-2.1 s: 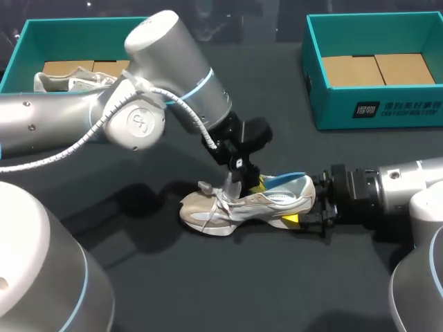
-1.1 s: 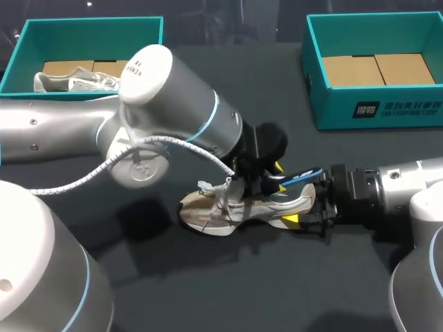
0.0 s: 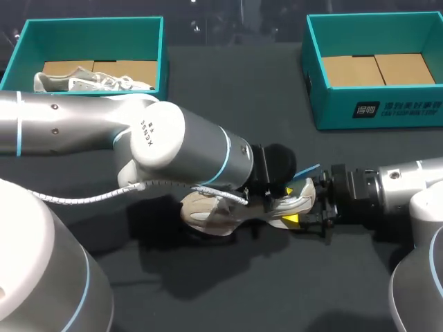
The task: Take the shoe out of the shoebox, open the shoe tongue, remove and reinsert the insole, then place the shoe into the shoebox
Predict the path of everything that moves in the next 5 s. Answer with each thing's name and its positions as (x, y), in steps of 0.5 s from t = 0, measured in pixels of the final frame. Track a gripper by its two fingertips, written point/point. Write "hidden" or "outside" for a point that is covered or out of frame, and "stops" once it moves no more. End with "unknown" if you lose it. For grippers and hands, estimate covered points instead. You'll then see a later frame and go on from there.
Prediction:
blue and black insole: (261, 189) (273, 179) (281, 170) (288, 151) (283, 131) (278, 114) (263, 111) (249, 114) (232, 132) (221, 139) (216, 143)
robot's left gripper: (287, 183)/(289, 192) (301, 177)/(302, 179) (302, 170)/(302, 172) (316, 143)/(316, 144) (304, 126)/(304, 128) (300, 100)/(301, 101) (277, 91)/(277, 92) (266, 95)/(266, 96) (245, 110)/(245, 111) (234, 119)/(235, 120) (229, 124)/(230, 125)

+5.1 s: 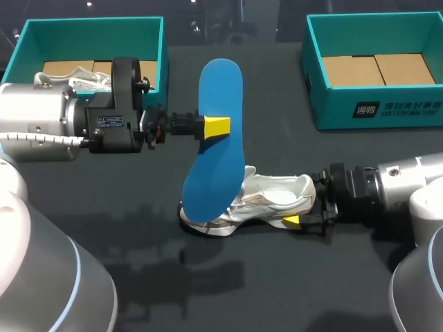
robot's right gripper: (284, 220)/(283, 191) (292, 219)/(290, 188) (300, 217)/(296, 185) (303, 220)/(299, 189) (312, 218)/(309, 187) (314, 220)/(311, 188) (309, 216)/(307, 183) (308, 212)/(307, 178) (301, 202)/(299, 168) (289, 196)/(288, 163) (276, 197)/(276, 164)

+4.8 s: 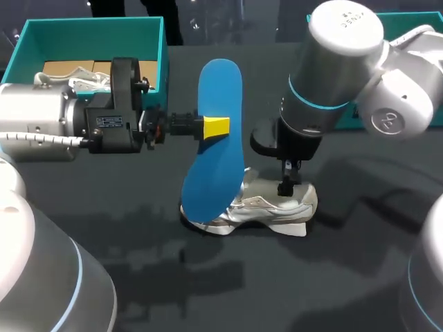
white and beige sneaker: (249, 207) (249, 207) (249, 207) (249, 207) (250, 206) (254, 204) (256, 202) (258, 196) (262, 193) (263, 194) (261, 197)
robot's right gripper: (281, 196)/(281, 163) (271, 199)/(271, 168) (266, 198)/(266, 179) (267, 197)/(267, 189) (265, 193)/(265, 192) (270, 192)/(271, 190) (275, 190)/(275, 189) (266, 185)/(267, 184) (276, 187)/(277, 186) (275, 191)/(276, 190) (271, 195)/(273, 195)

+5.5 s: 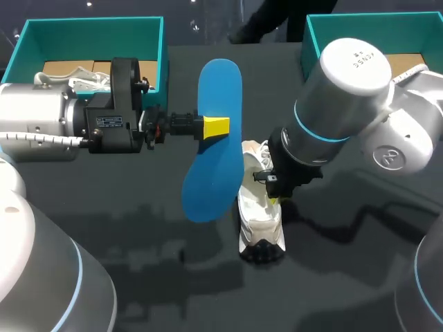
blue and black insole: (215, 144) (215, 144) (215, 144) (216, 131) (217, 118) (226, 100) (243, 107) (242, 114) (241, 127) (238, 128) (241, 124)
robot's left gripper: (229, 124)/(229, 125) (229, 124)/(229, 125) (229, 124)/(229, 125) (229, 124)/(229, 125) (229, 109)/(229, 111) (238, 95)/(238, 98) (252, 111)/(252, 113) (255, 118)/(255, 121) (253, 137)/(253, 139) (252, 140)/(252, 142) (255, 132)/(255, 134)
robot's right gripper: (271, 200)/(273, 200) (271, 205)/(273, 205) (263, 194)/(289, 198) (264, 186)/(298, 194) (279, 160)/(307, 177) (292, 152)/(312, 172) (305, 110)/(313, 137) (305, 108)/(313, 135) (298, 93)/(302, 122) (297, 91)/(300, 120) (301, 94)/(301, 124)

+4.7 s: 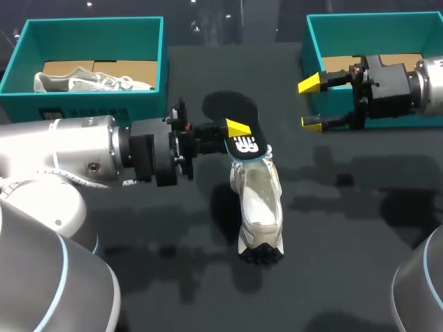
blue and black insole: (237, 124) (245, 122) (255, 118) (260, 115) (264, 112) (266, 109) (268, 106) (269, 110) (270, 118) (269, 125) (267, 128)
robot's left gripper: (250, 134)/(250, 136) (259, 129)/(259, 131) (266, 133)/(266, 134) (273, 128)/(273, 130) (277, 127)/(277, 128) (280, 127)/(280, 128) (281, 124)/(280, 128) (254, 96)/(248, 126) (227, 88)/(215, 121) (212, 74)/(196, 107) (217, 62)/(196, 95)
robot's right gripper: (298, 90)/(301, 120) (302, 95)/(302, 125) (287, 93)/(287, 122) (270, 96)/(271, 118) (264, 100)/(265, 112) (265, 101)/(265, 109) (263, 102)/(263, 104) (268, 107)/(267, 109) (268, 112)/(268, 113) (265, 123)/(265, 125) (264, 124)/(264, 126)

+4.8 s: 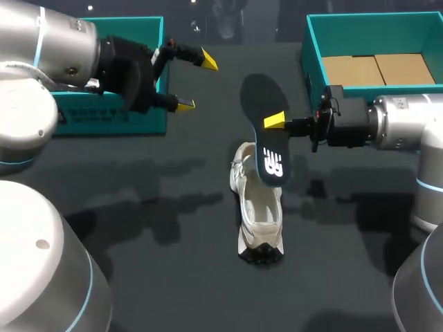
robot's left gripper: (215, 69)/(194, 103) (221, 45)/(196, 78) (234, 28)/(199, 57) (251, 26)/(209, 49) (277, 34)/(231, 47) (297, 39)/(249, 44) (301, 44)/(256, 45) (290, 31)/(243, 38) (267, 38)/(221, 52) (254, 41)/(211, 63) (244, 39)/(210, 71)

